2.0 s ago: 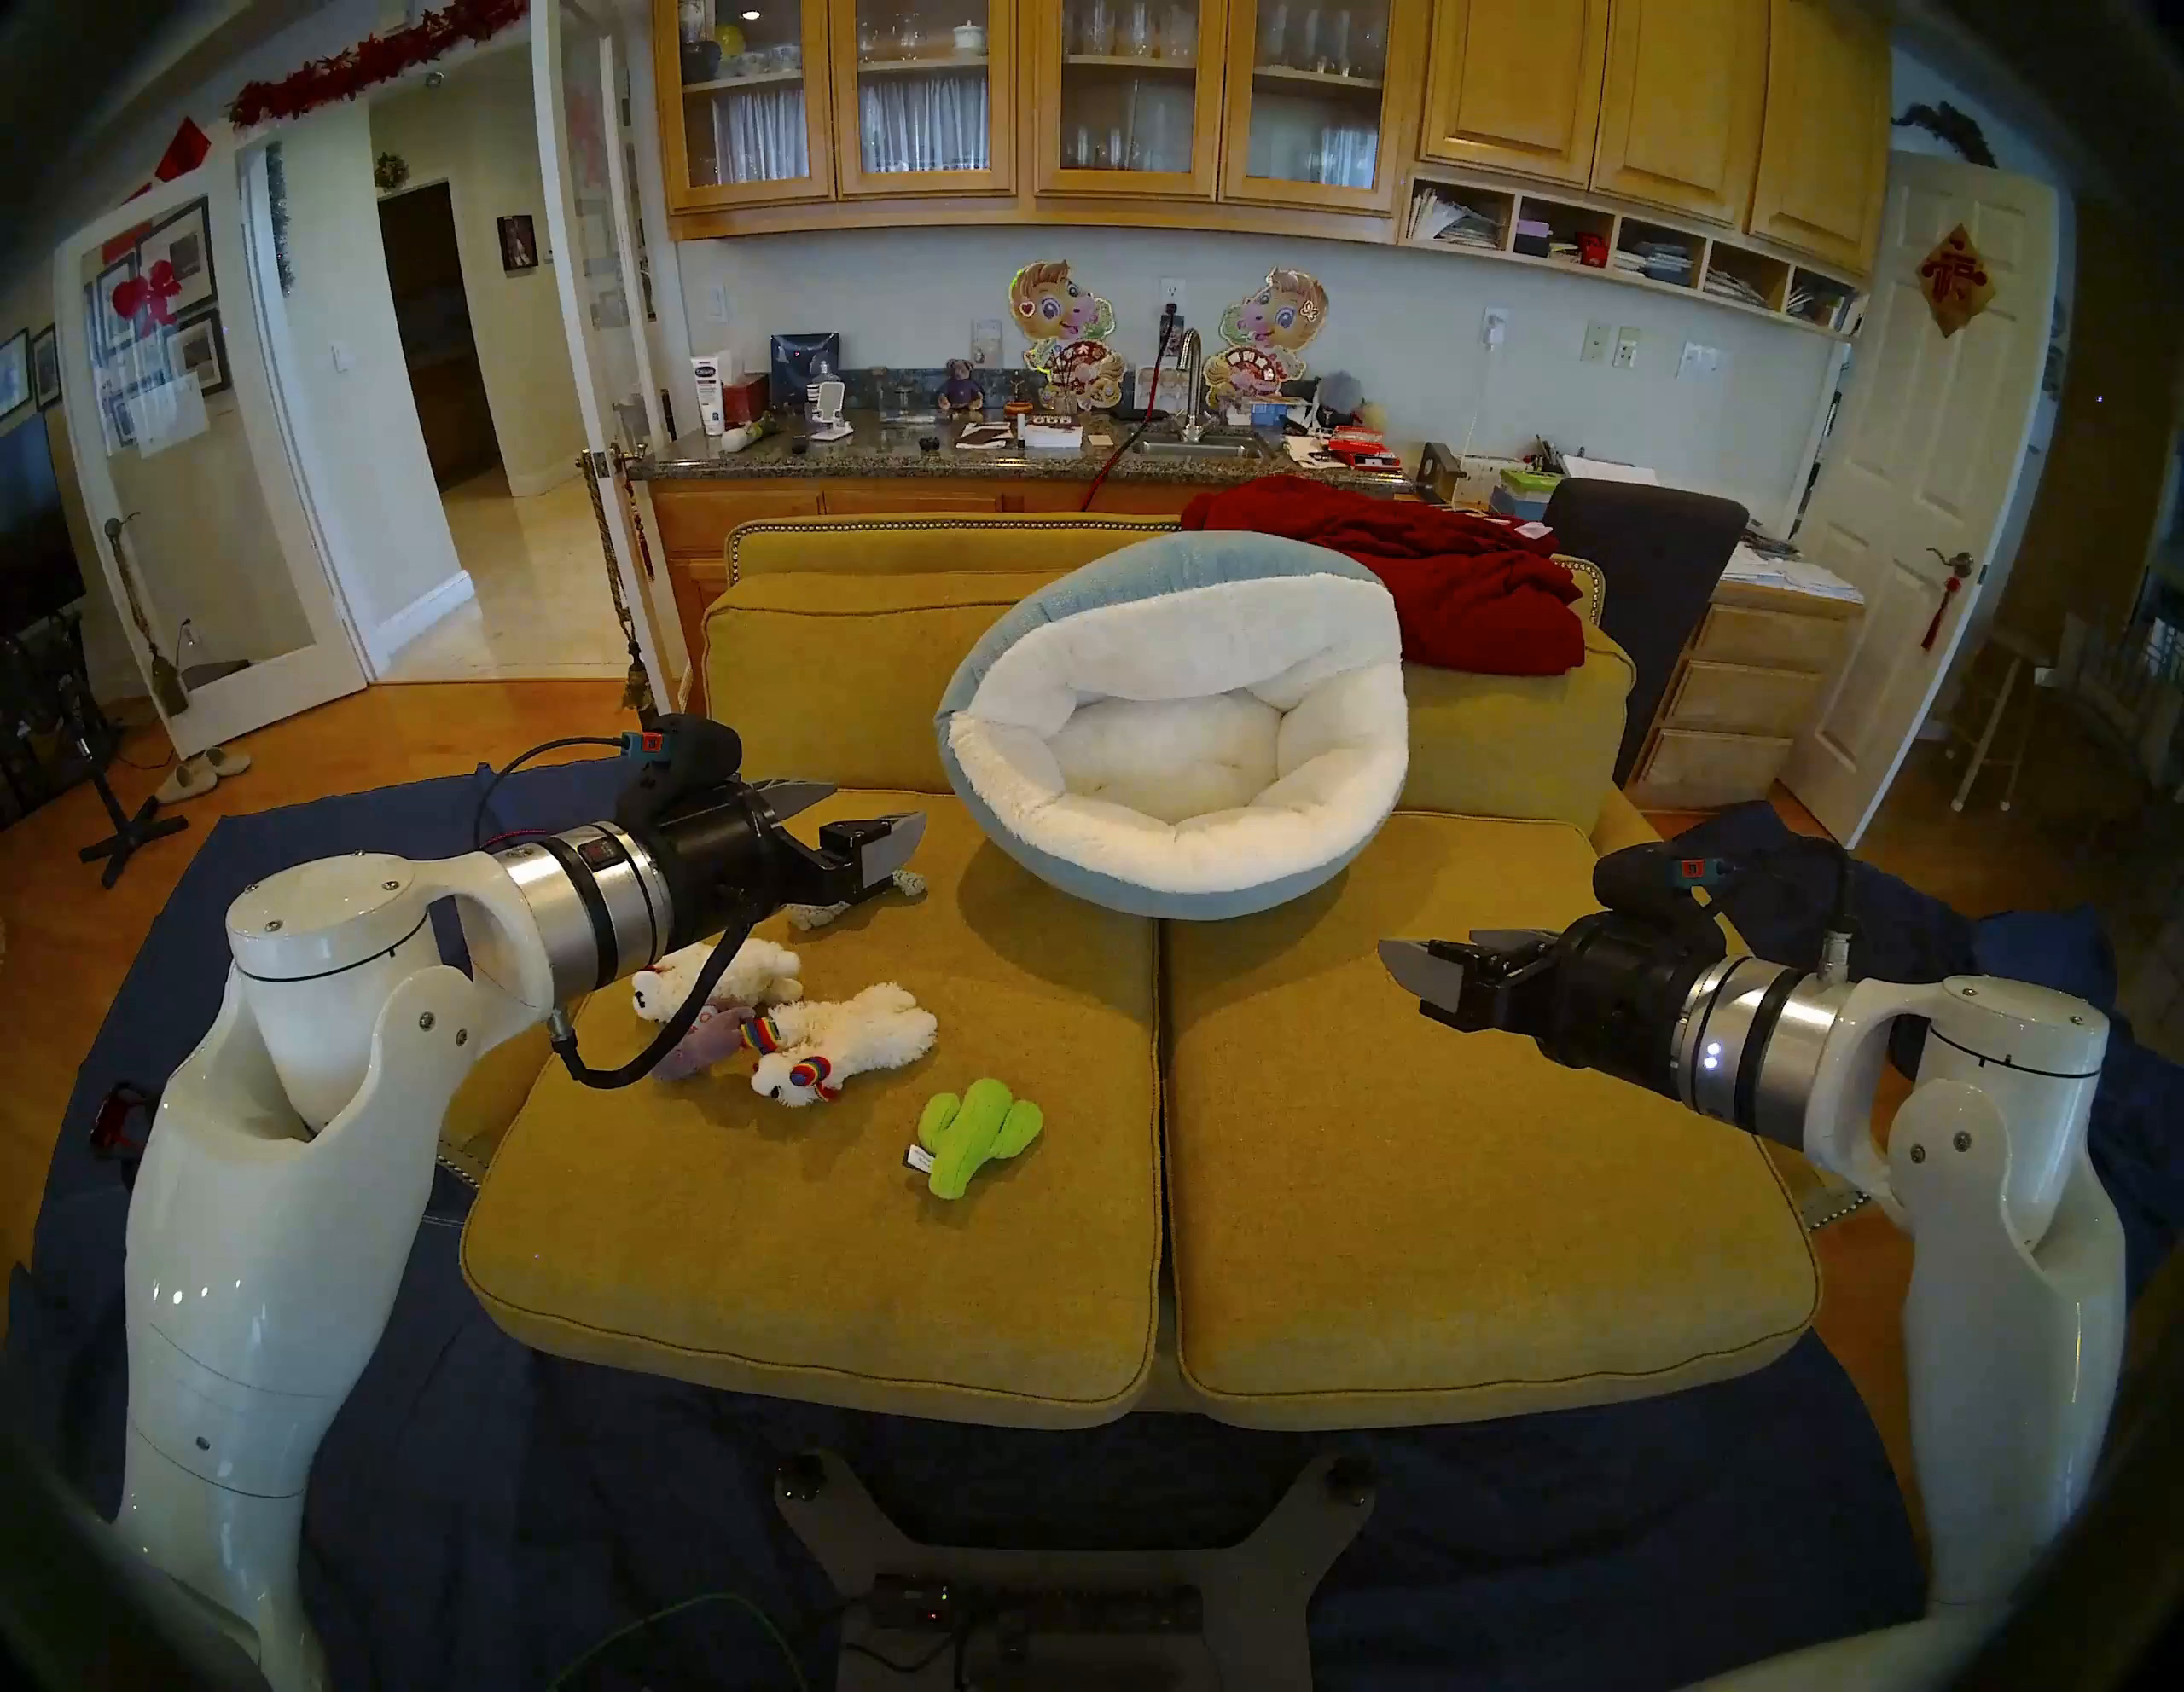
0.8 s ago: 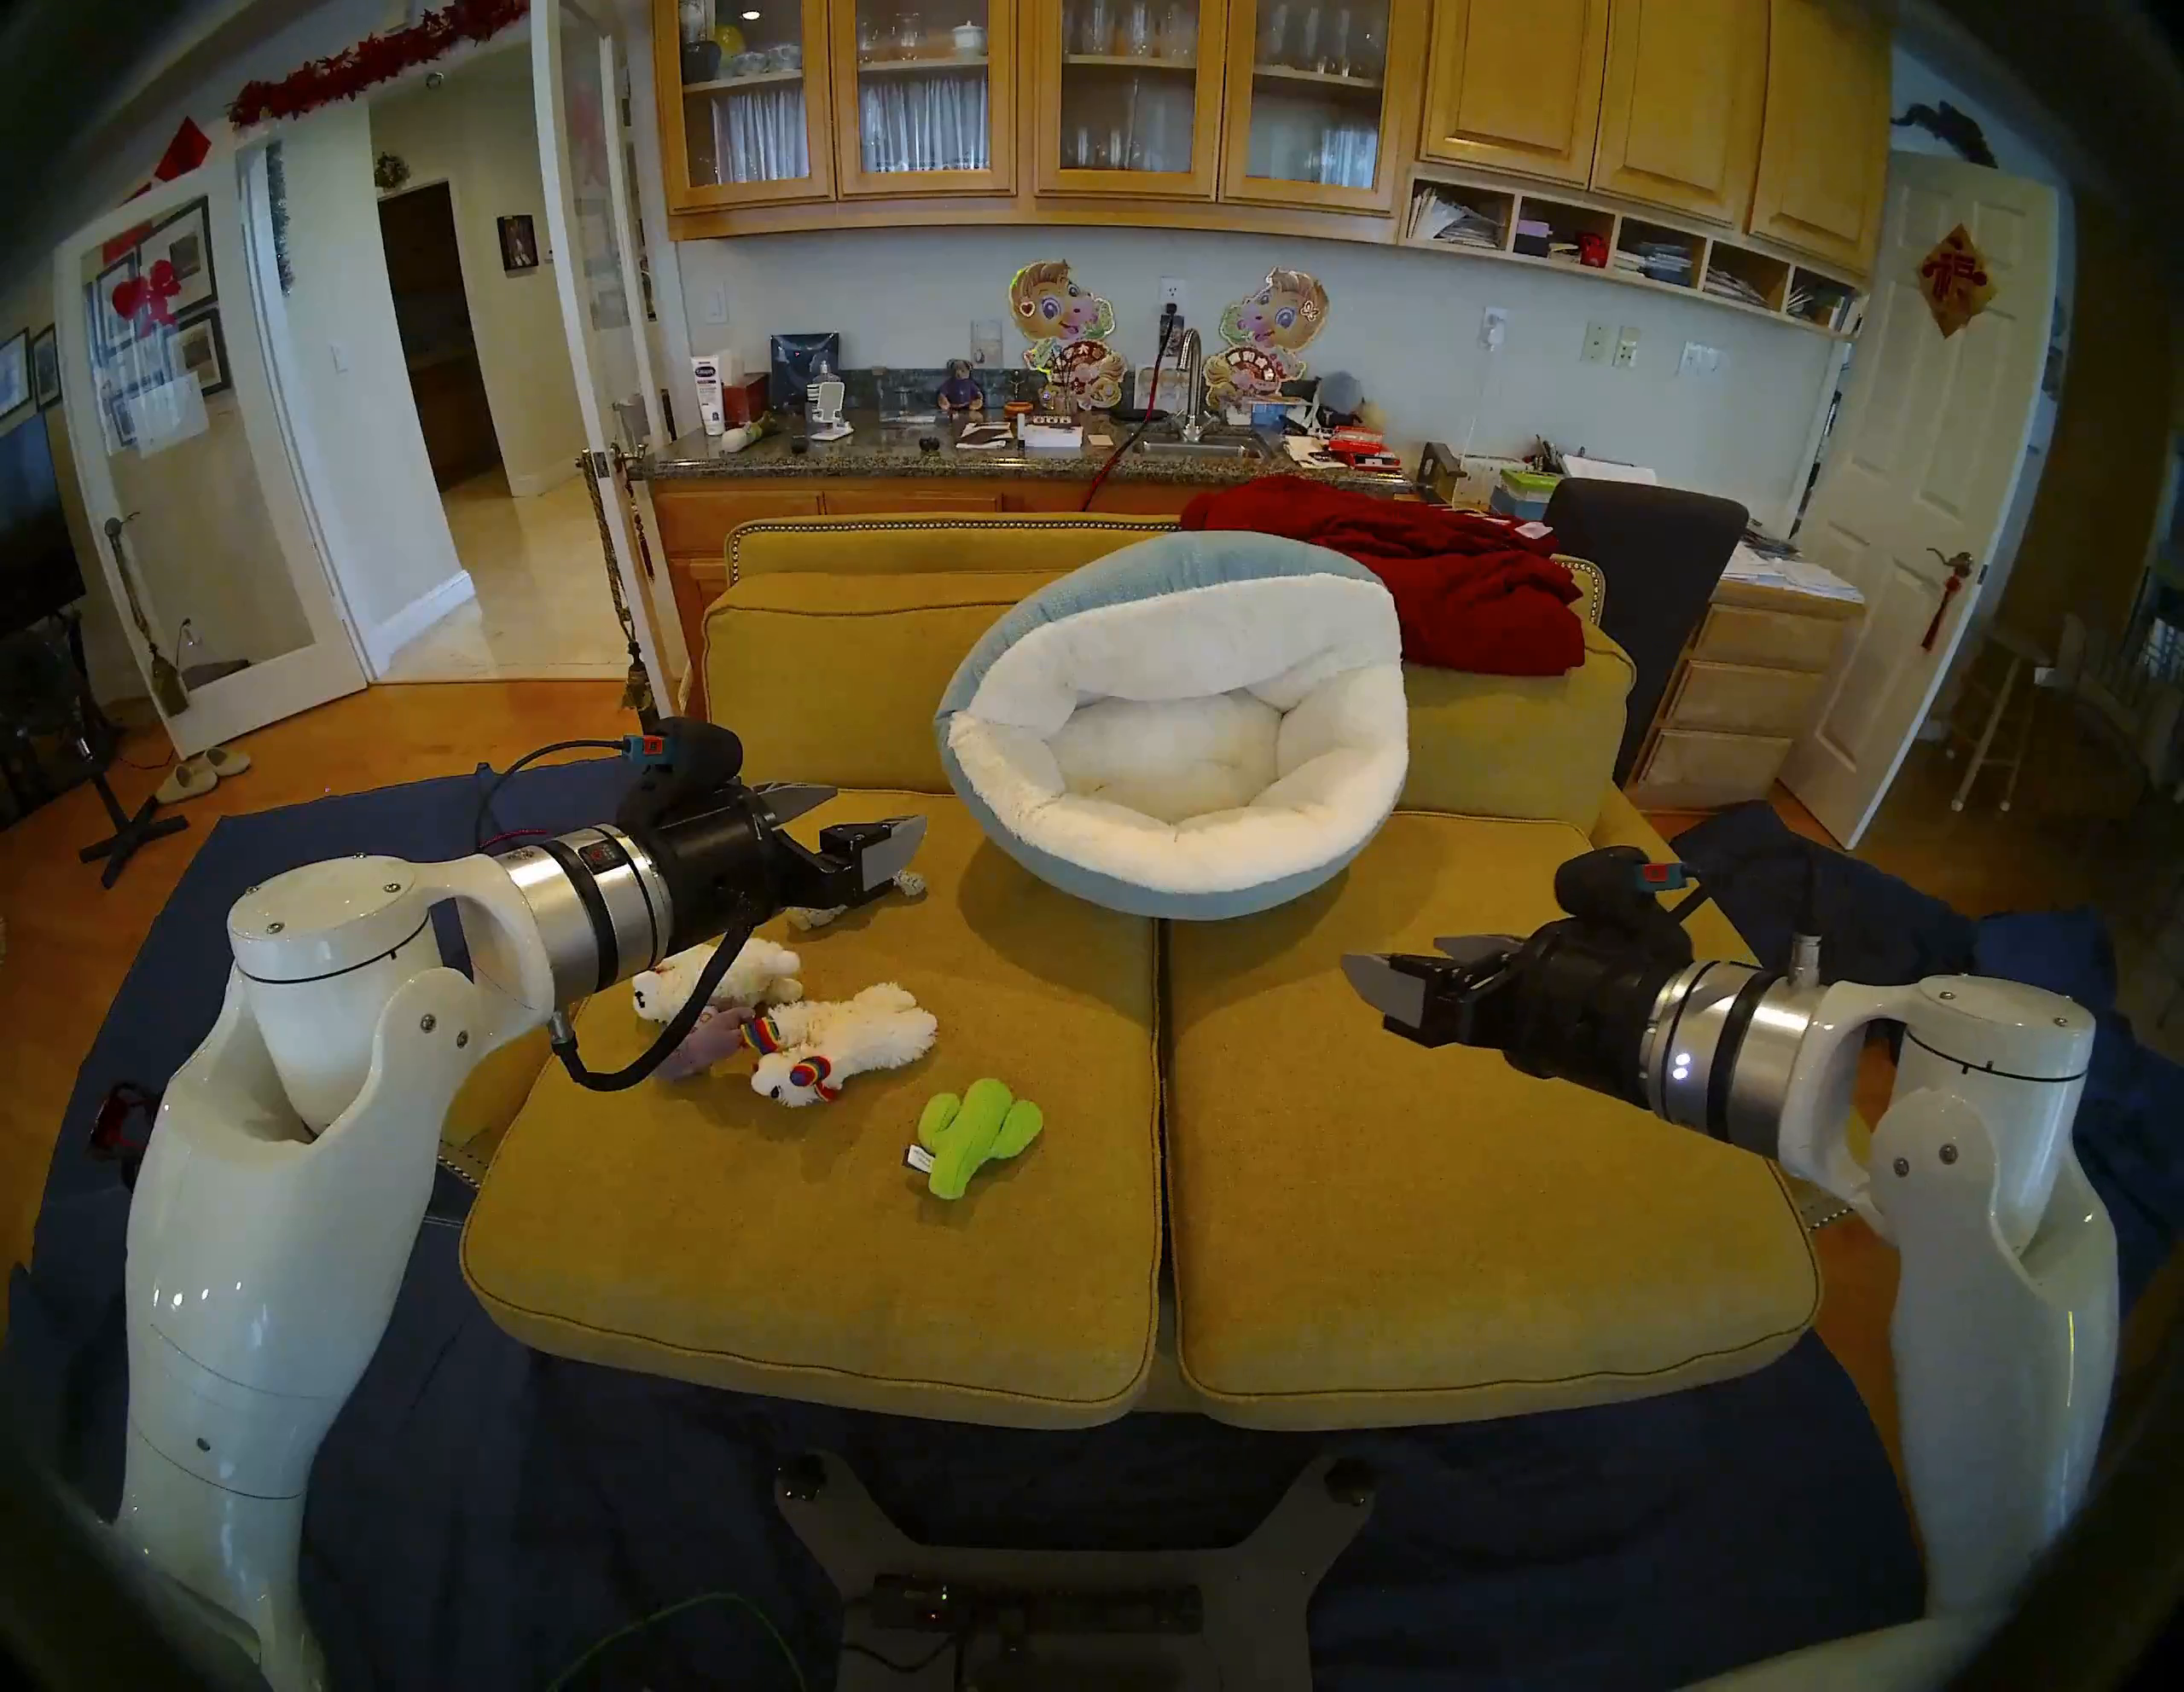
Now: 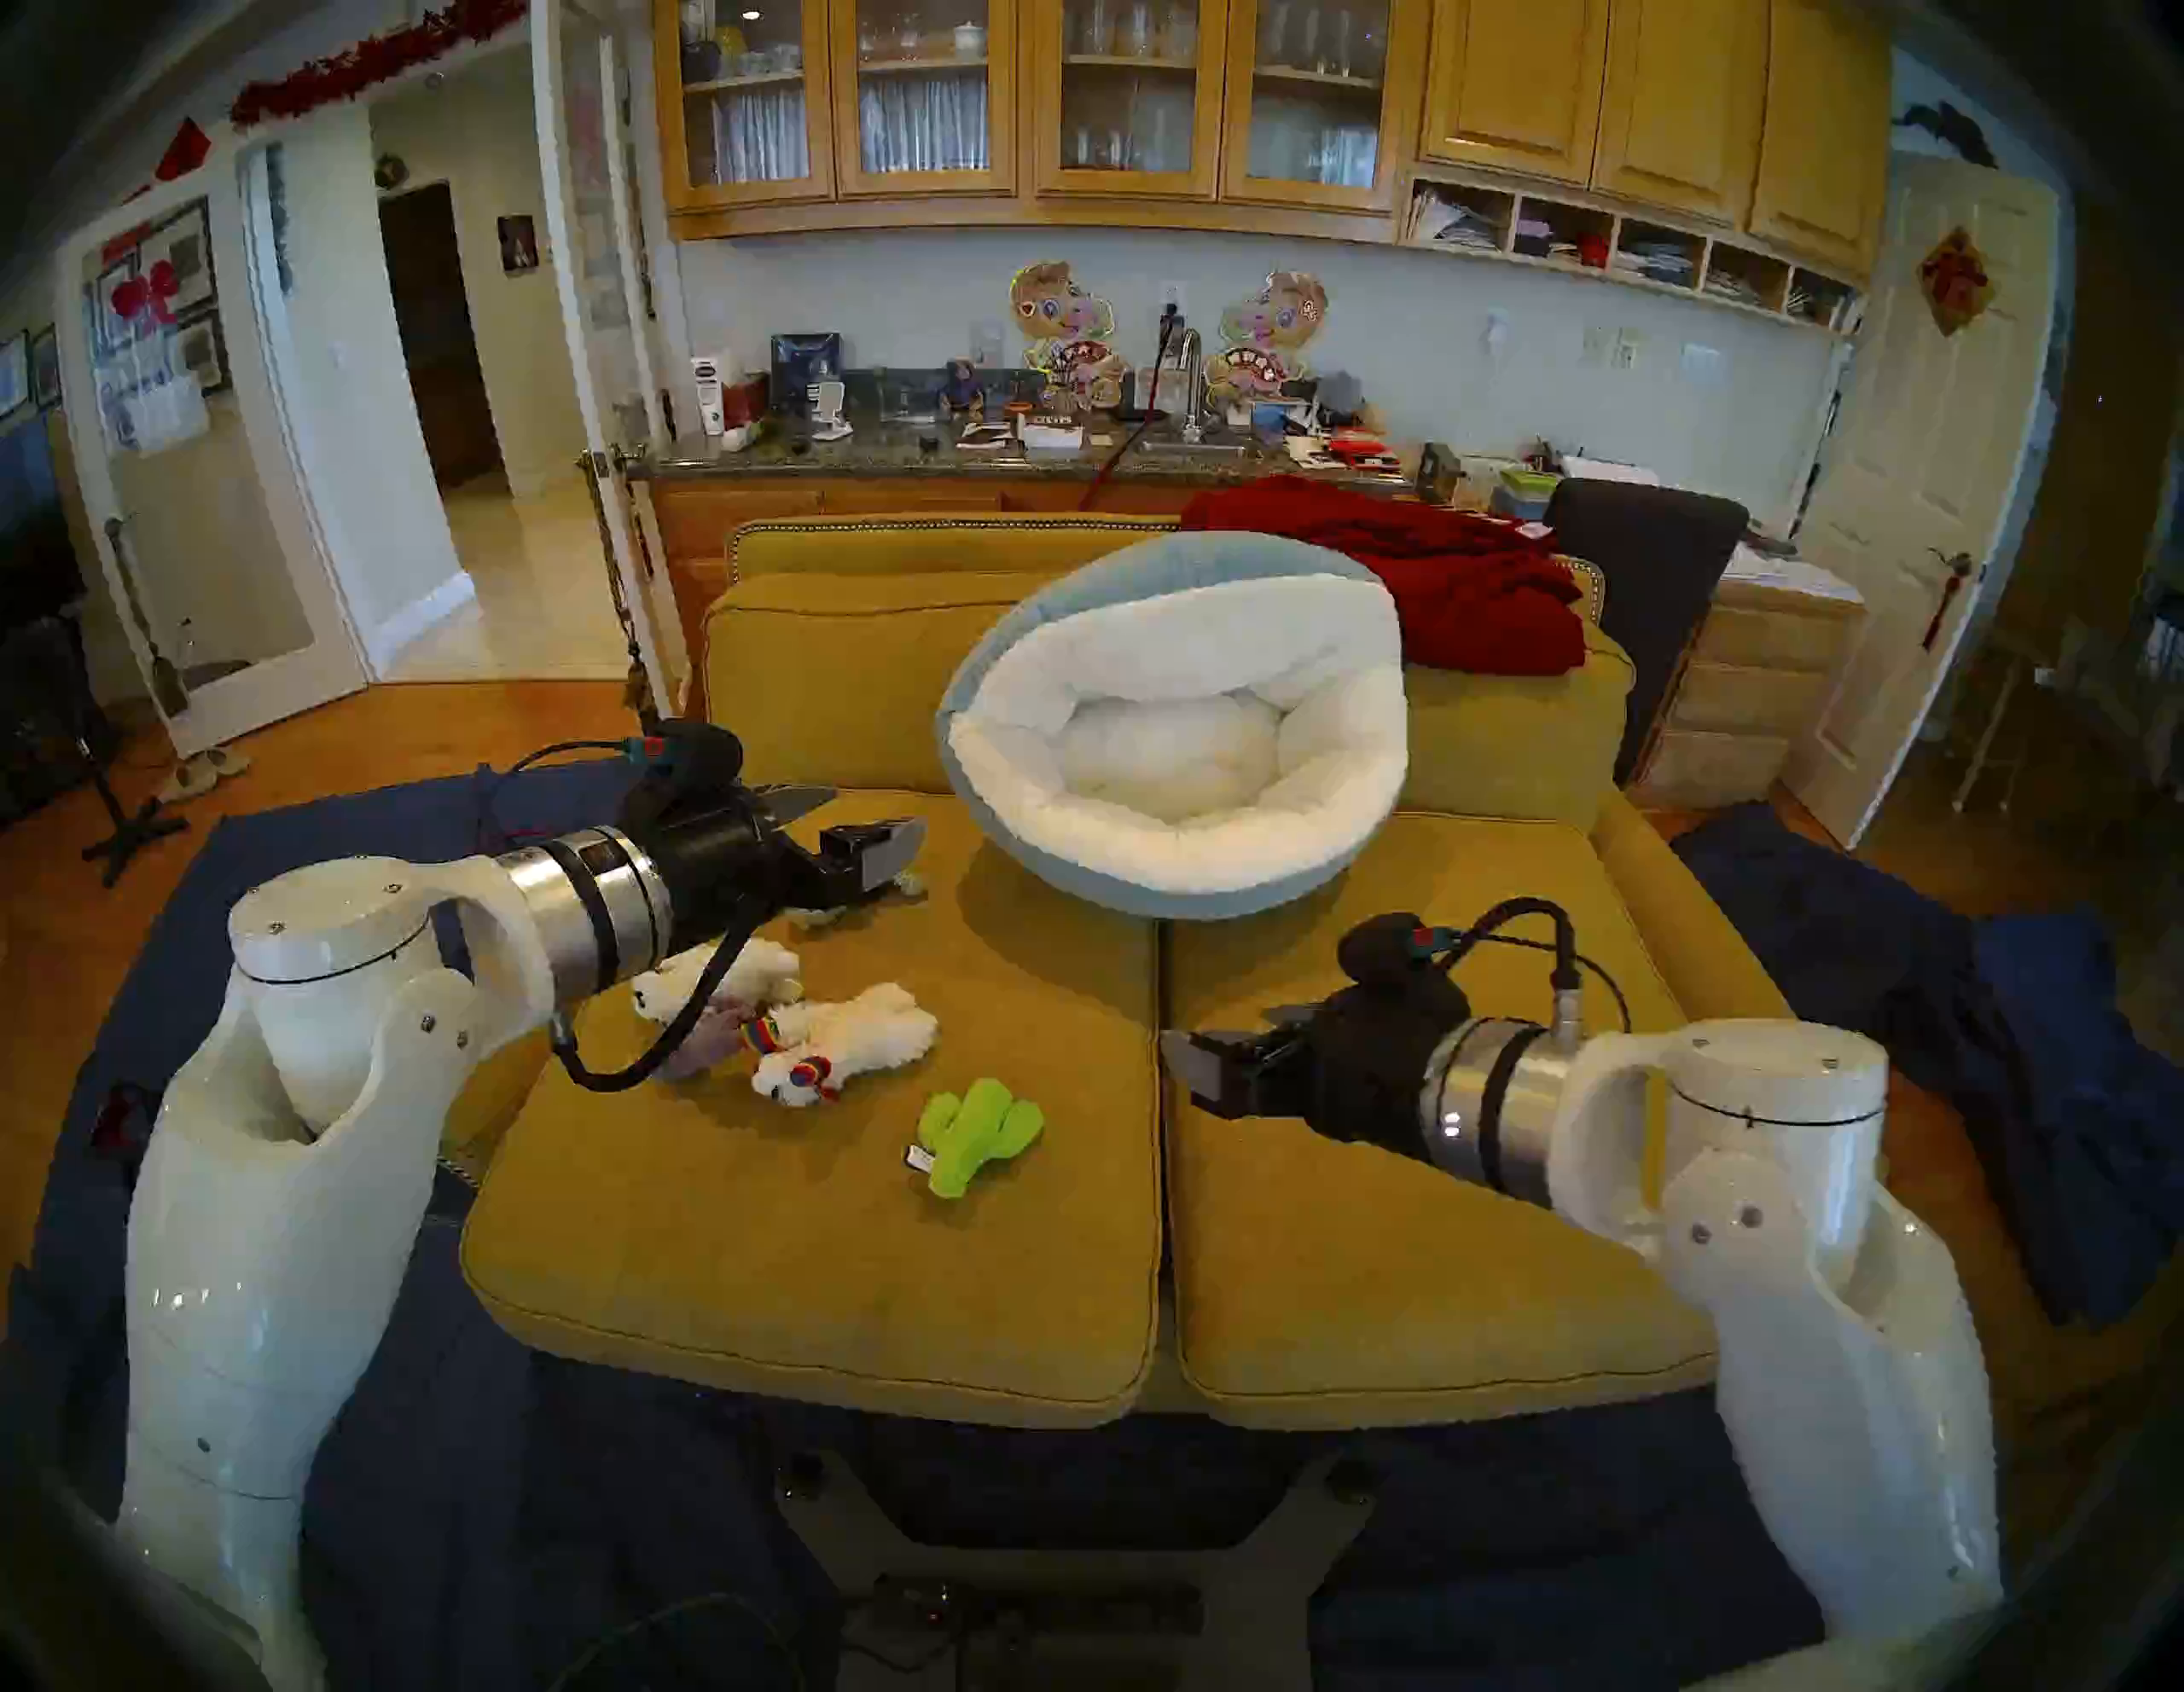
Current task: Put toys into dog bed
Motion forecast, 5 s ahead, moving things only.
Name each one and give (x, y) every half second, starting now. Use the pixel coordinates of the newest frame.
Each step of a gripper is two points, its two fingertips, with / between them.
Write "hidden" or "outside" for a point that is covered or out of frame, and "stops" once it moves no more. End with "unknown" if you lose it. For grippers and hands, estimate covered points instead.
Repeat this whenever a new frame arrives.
green cactus plush toy: (976, 1136) (976, 1136) (976, 1136) (976, 1136) (976, 1136) (976, 1135) (976, 1130) (998, 1102) (1085, 956) (1155, 842) (1173, 806)
robot's right gripper: (1321, 1020)/(1228, 1042) (1219, 1069)/(1125, 1092) (1110, 1117)/(1013, 1148) (1087, 1103)/(992, 1136) (1057, 1105)/(965, 1142) (1029, 1125)/(937, 1167) (1028, 1142)/(953, 1183) (1006, 1151)/(1004, 1153) (1101, 1012)/(1098, 1013) (1176, 883)/(1174, 884) (1184, 844)/(1181, 845)

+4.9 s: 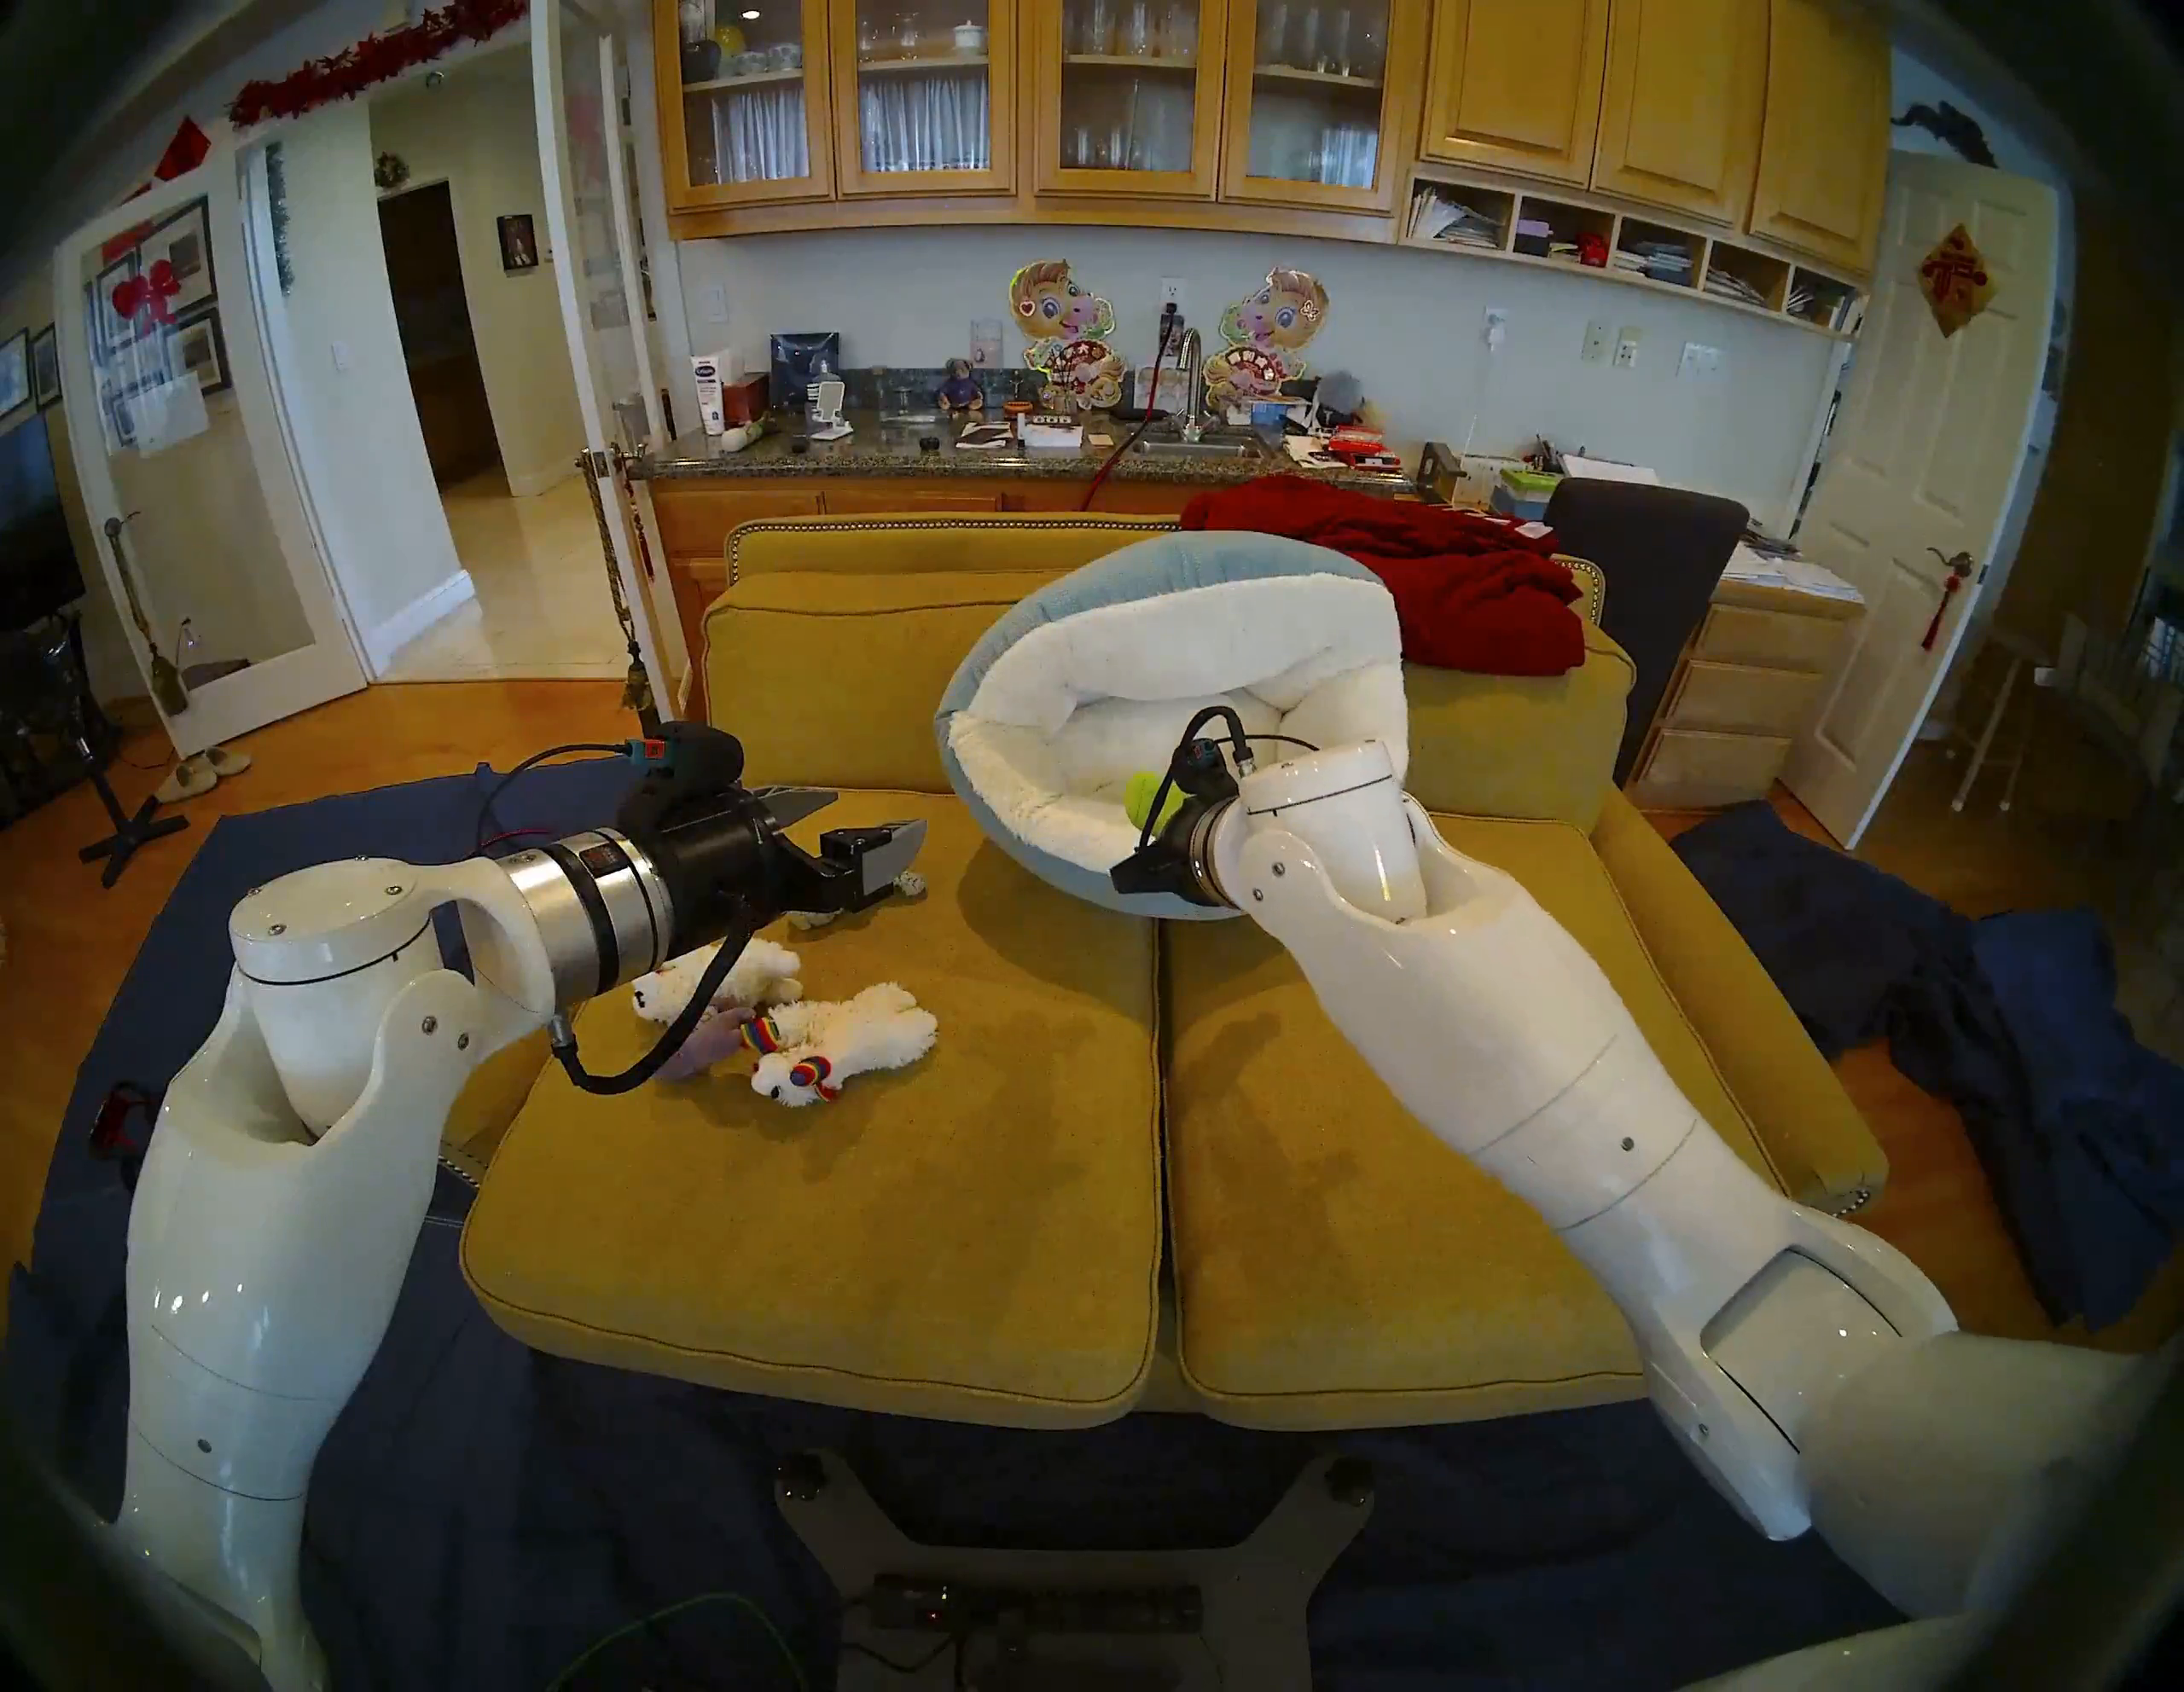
robot's left gripper: (788, 807)/(876, 836) (788, 808)/(876, 837) (788, 808)/(876, 837) (788, 808)/(876, 838) (788, 808)/(876, 838) (788, 808)/(876, 838) (787, 818)/(875, 847) (787, 831)/(873, 860) (786, 844)/(872, 872) stops
robot's right gripper: (1186, 852)/(1183, 853) (1176, 819)/(1174, 820) (1186, 805)/(1184, 806) (1182, 791)/(1180, 792) (1222, 764)/(1142, 782) (1215, 751)/(1135, 768) (1227, 814)/(1147, 828) (1238, 796)/(1159, 807) (1285, 795)/(1207, 805) (1313, 835)/(1238, 845) (1315, 862)/(1244, 878)

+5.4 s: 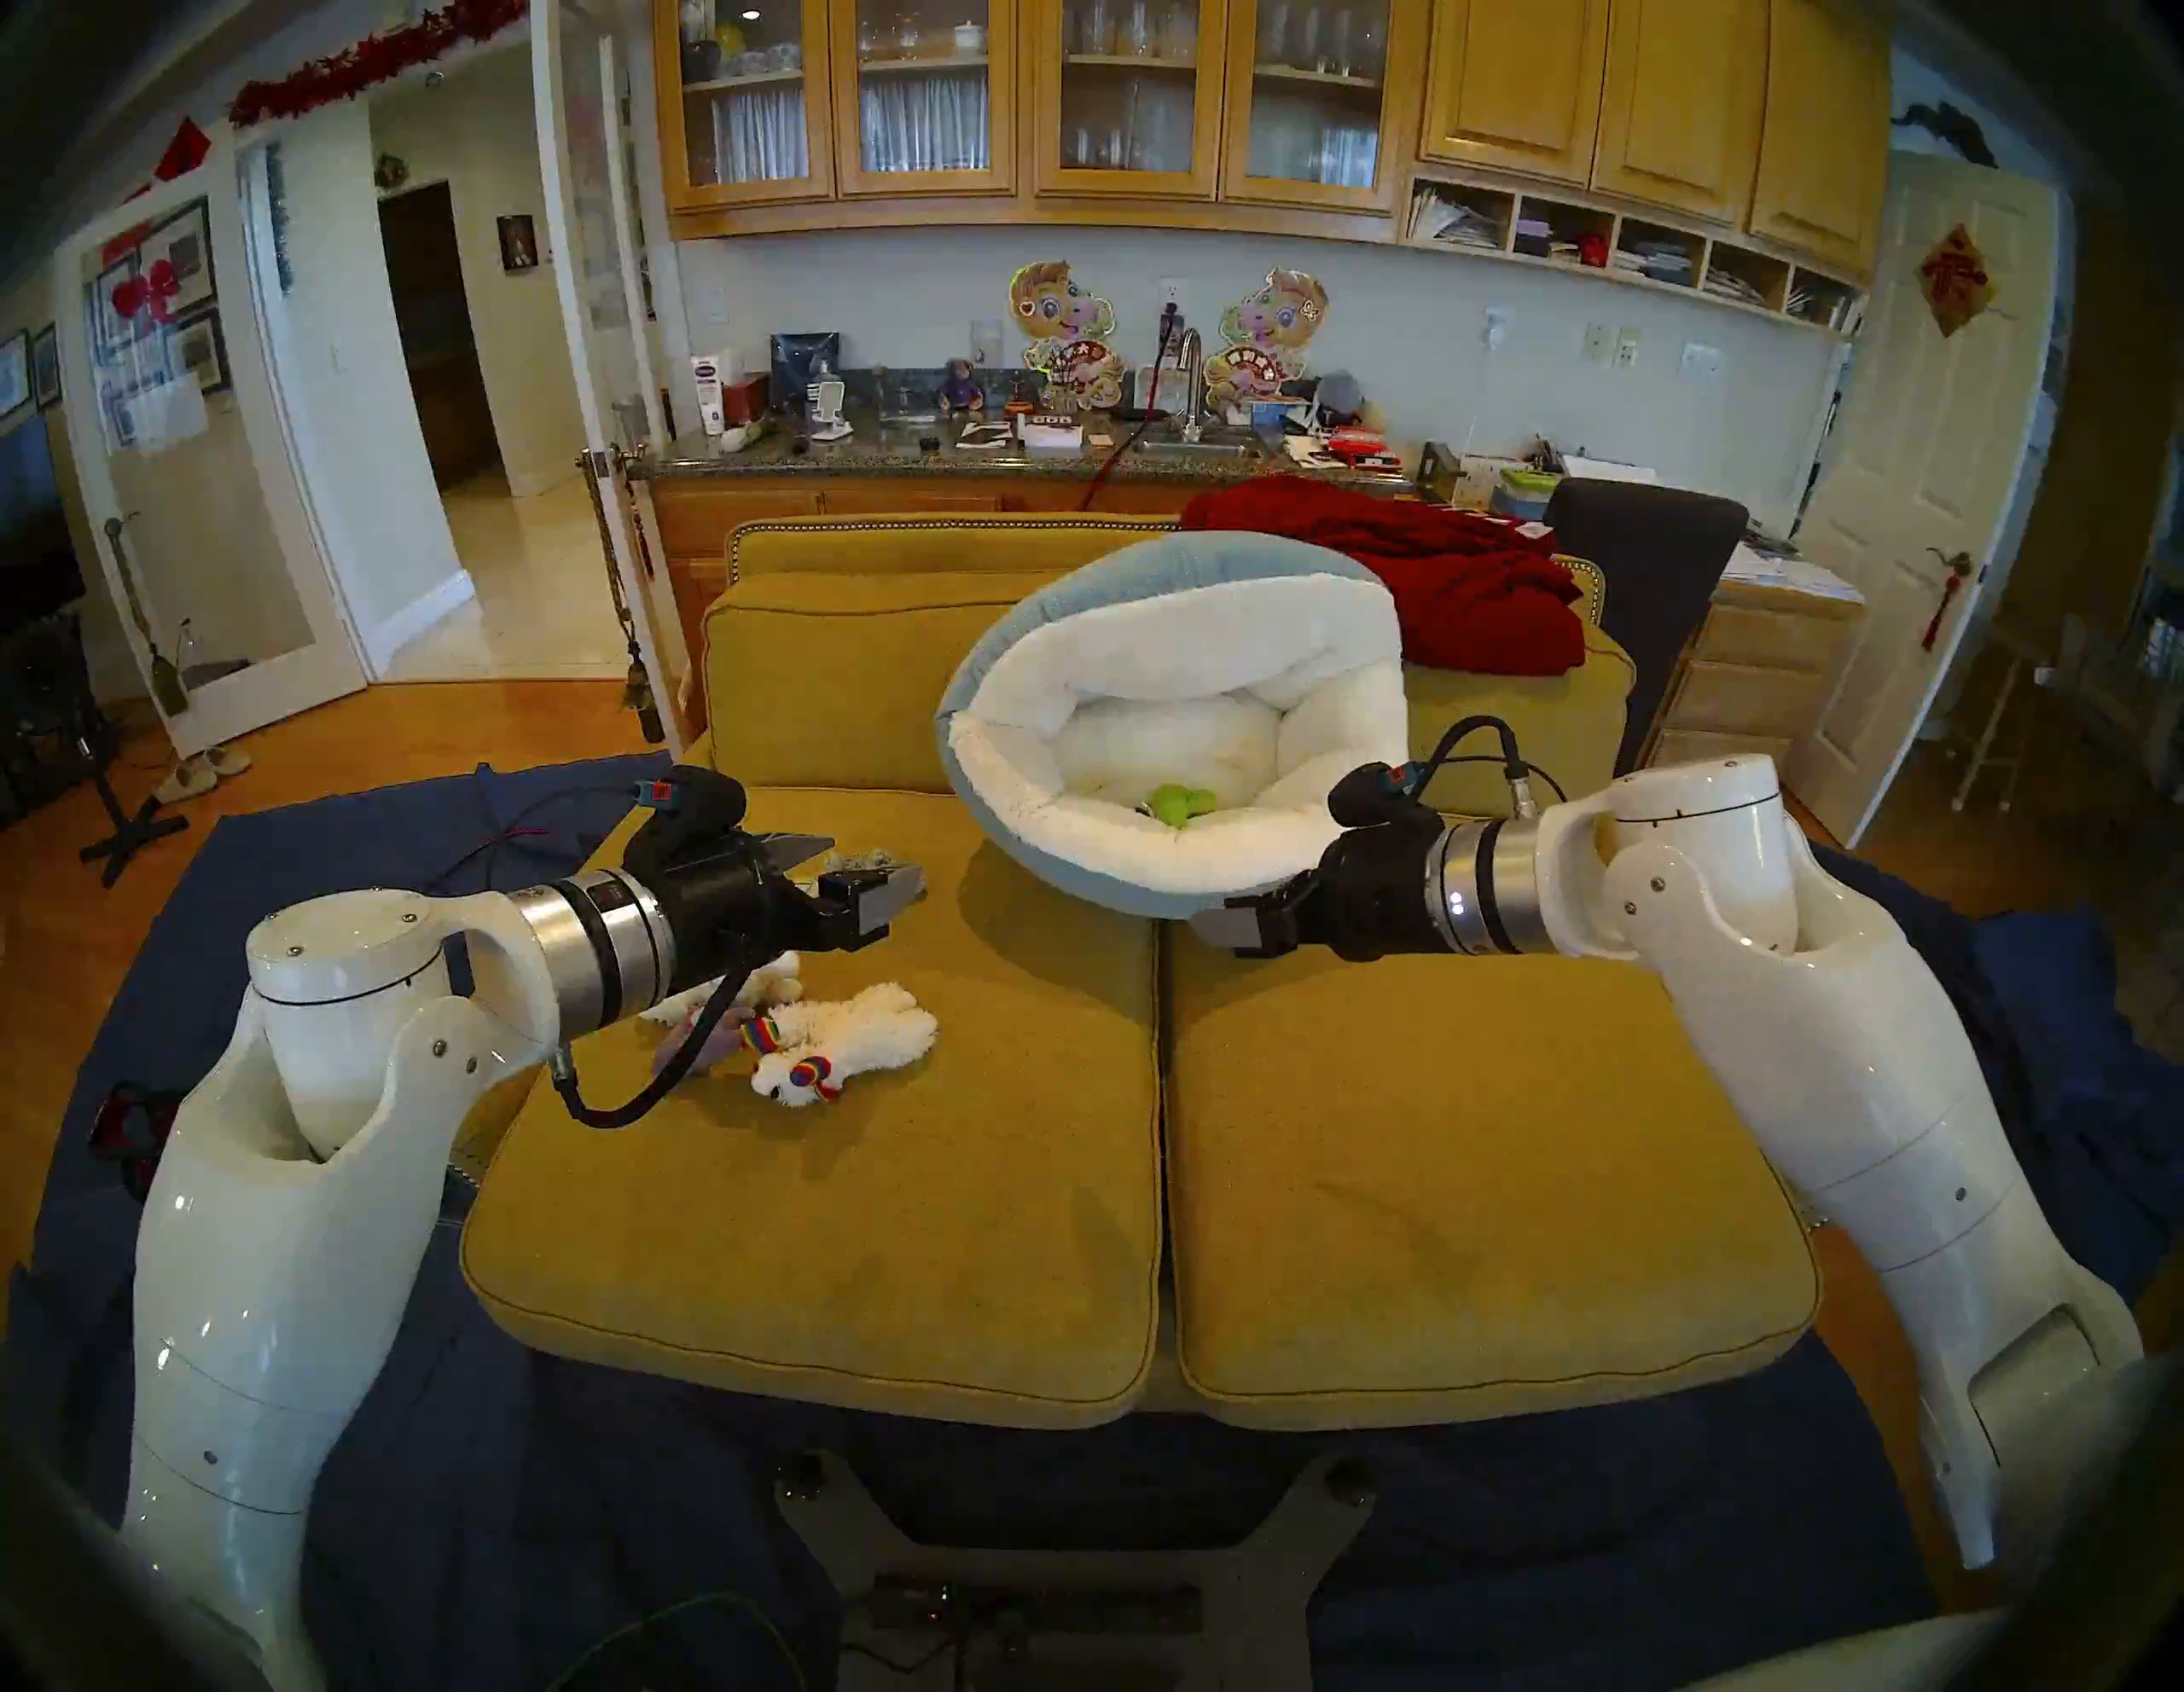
robot's left gripper: (786, 851)/(871, 879) (788, 838)/(874, 867) (790, 823)/(877, 852) (791, 818)/(878, 847) (791, 816)/(878, 845) (791, 815)/(879, 843) (854, 805)/(942, 854) (842, 837)/(919, 904) (792, 866)/(858, 930) (740, 907)/(801, 977) (763, 959)/(818, 1031)
robot's right gripper: (1305, 891)/(1239, 916) (1314, 963)/(1254, 1006) (1406, 891)/(1340, 932) (1397, 935)/(1328, 972) (1391, 964)/(1317, 1008) (1368, 986)/(1298, 1037) stops

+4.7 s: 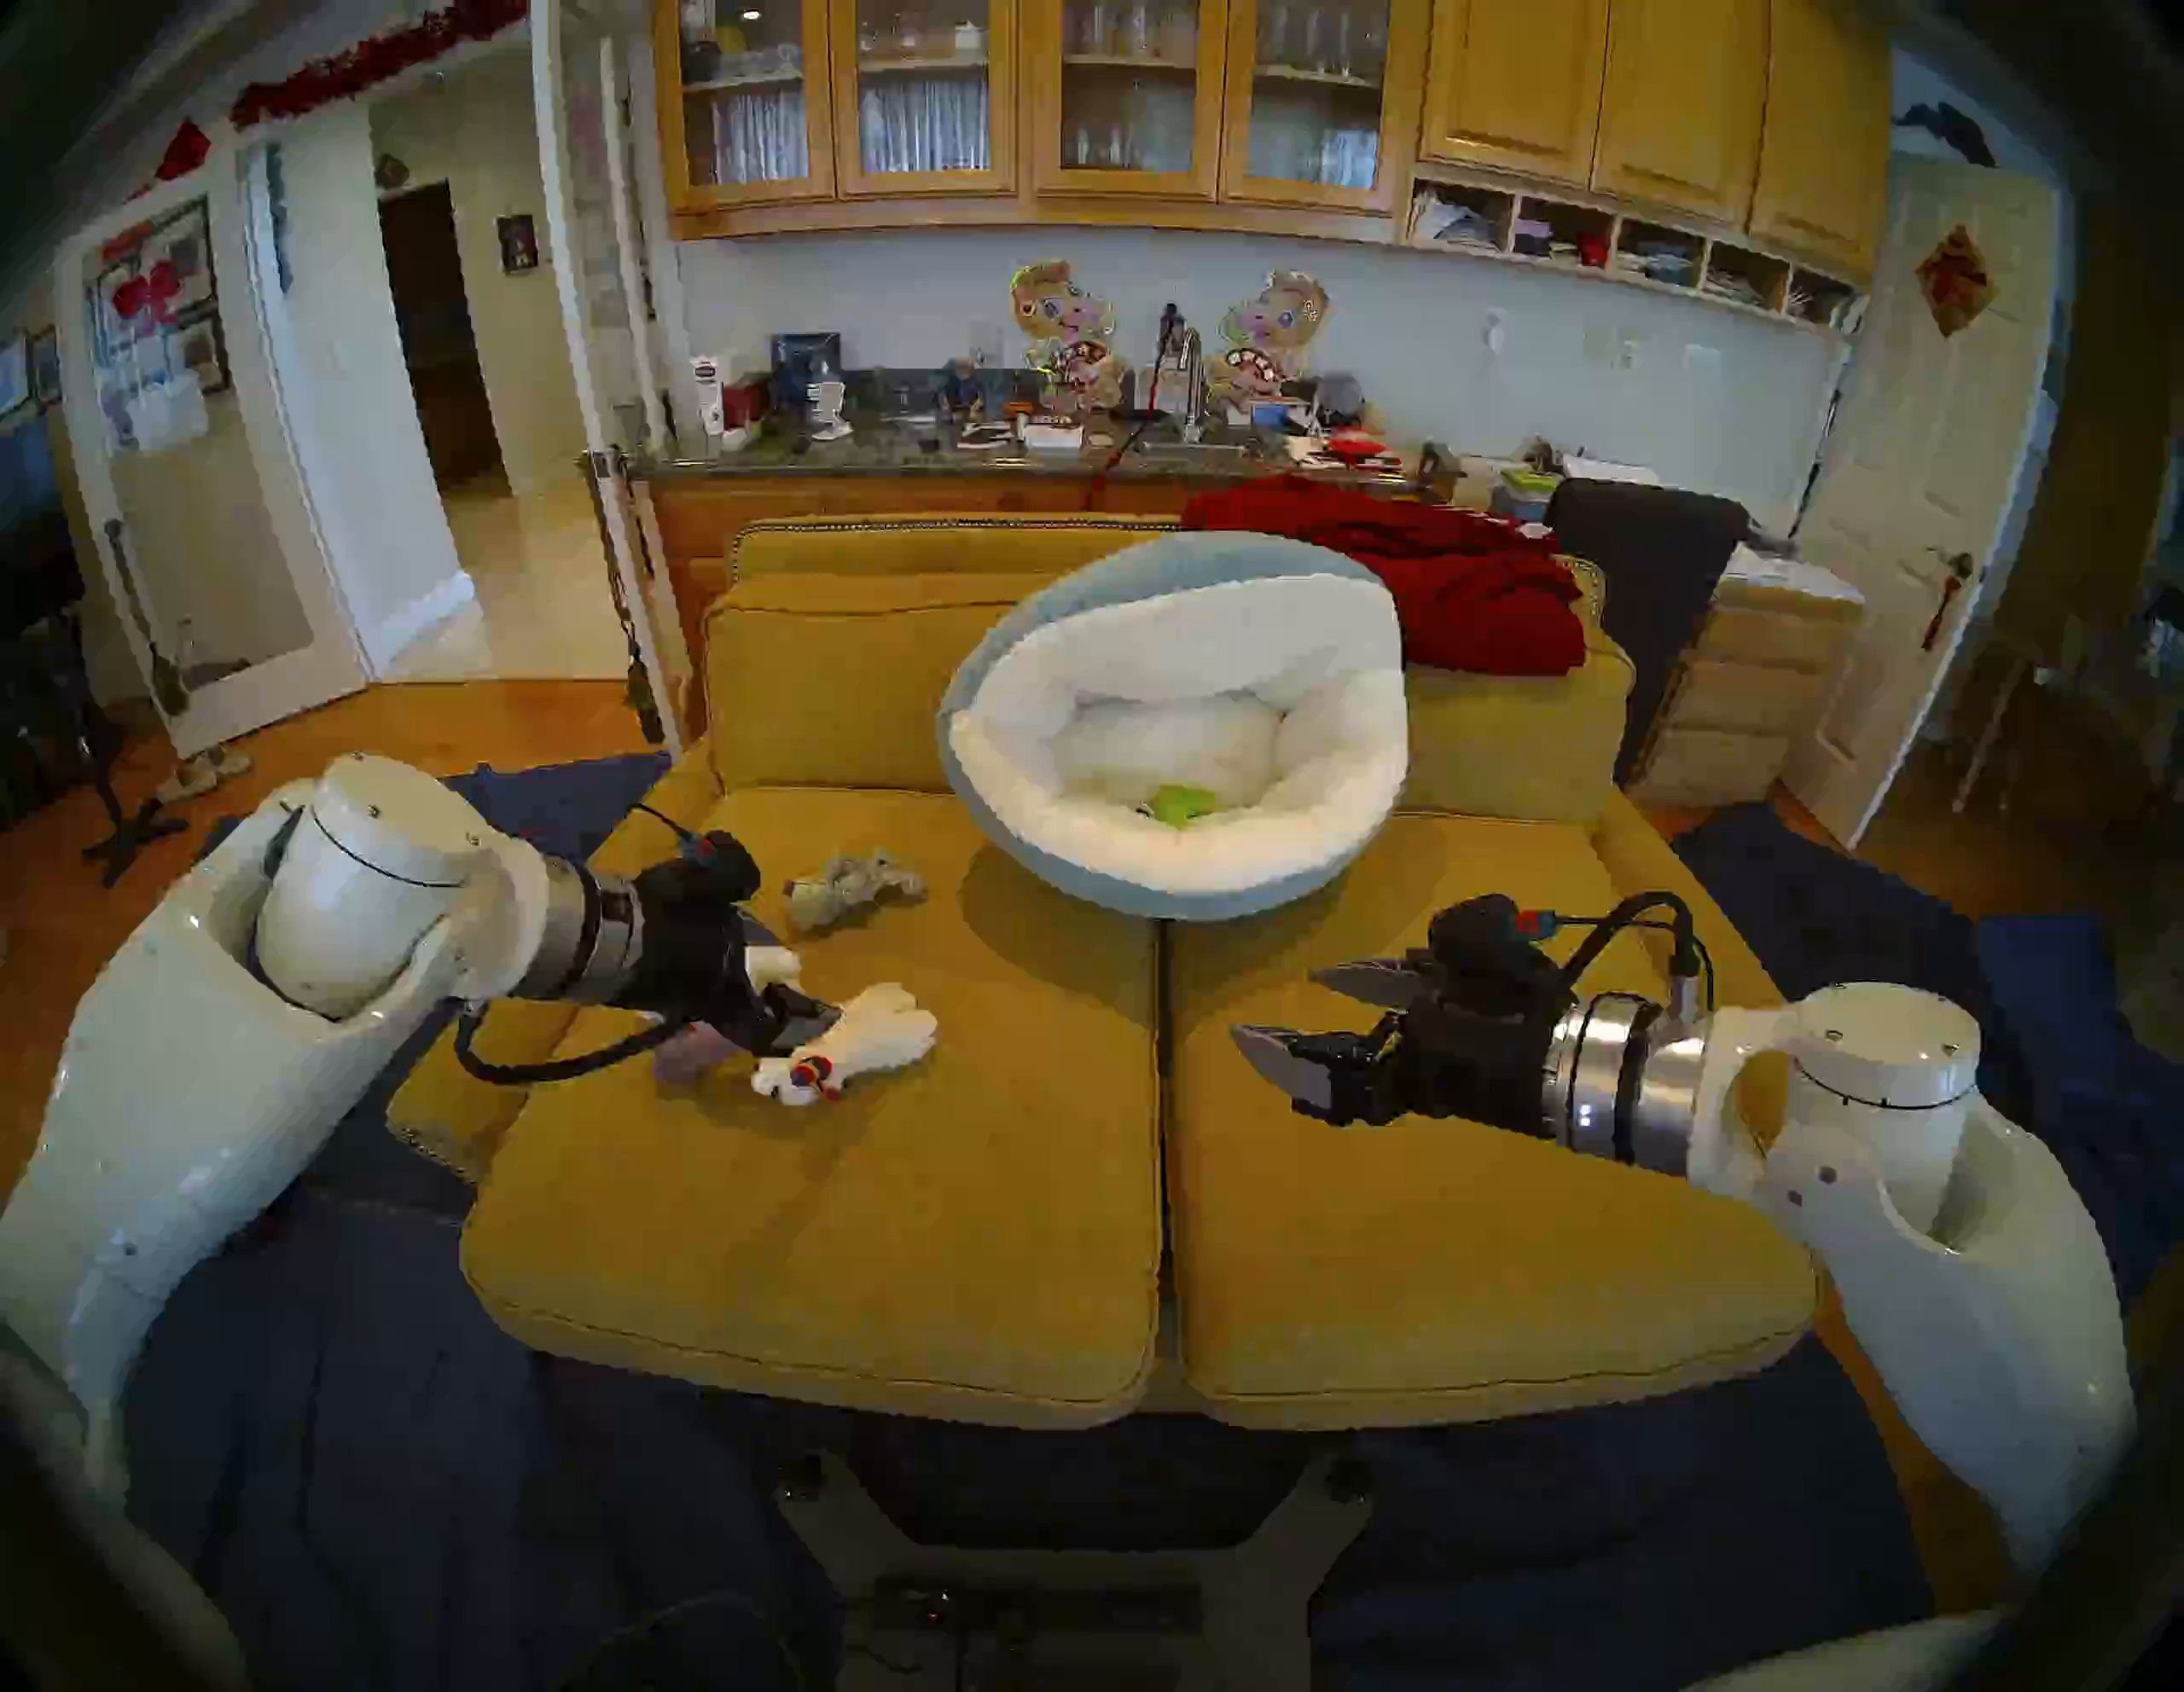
white lamb plush toy: (843, 1044) (843, 1044) (843, 1044) (843, 1044) (843, 1044) (843, 1044) (844, 1045) (852, 1037) (886, 958) (947, 836) (1003, 776)
robot's left gripper: (742, 931)/(800, 1001) (773, 960)/(828, 1030) (778, 936)/(834, 999) (789, 969)/(840, 1031) (803, 965)/(853, 1028) (800, 982)/(851, 1044) (803, 1005)/(848, 1072) (816, 1031)/(821, 1039) (847, 933)/(850, 938) (910, 811)/(913, 813) (978, 763)/(981, 766)

